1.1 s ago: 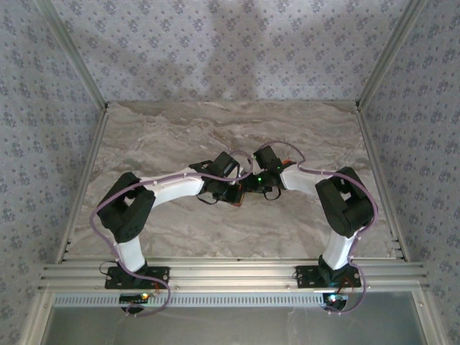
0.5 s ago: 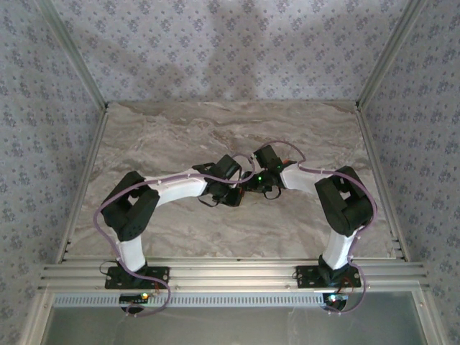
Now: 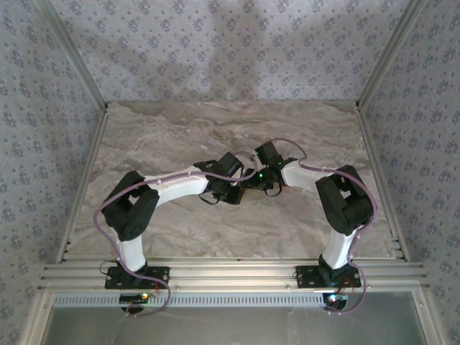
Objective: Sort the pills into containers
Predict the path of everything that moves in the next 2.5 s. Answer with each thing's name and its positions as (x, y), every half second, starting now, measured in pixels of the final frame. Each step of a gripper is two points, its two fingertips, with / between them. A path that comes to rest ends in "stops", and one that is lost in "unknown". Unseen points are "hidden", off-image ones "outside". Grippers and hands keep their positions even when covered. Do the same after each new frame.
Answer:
robot's left gripper: (236, 199)/(239, 200) (218, 158)/(238, 165) (139, 138)/(168, 138) (124, 165)/(151, 162) (132, 169)/(156, 168) (133, 167)/(157, 165)
robot's right gripper: (242, 184)/(250, 185) (244, 151)/(254, 153) (311, 110)/(335, 122) (330, 165)/(355, 175) (309, 171)/(334, 174) (308, 164)/(333, 166)

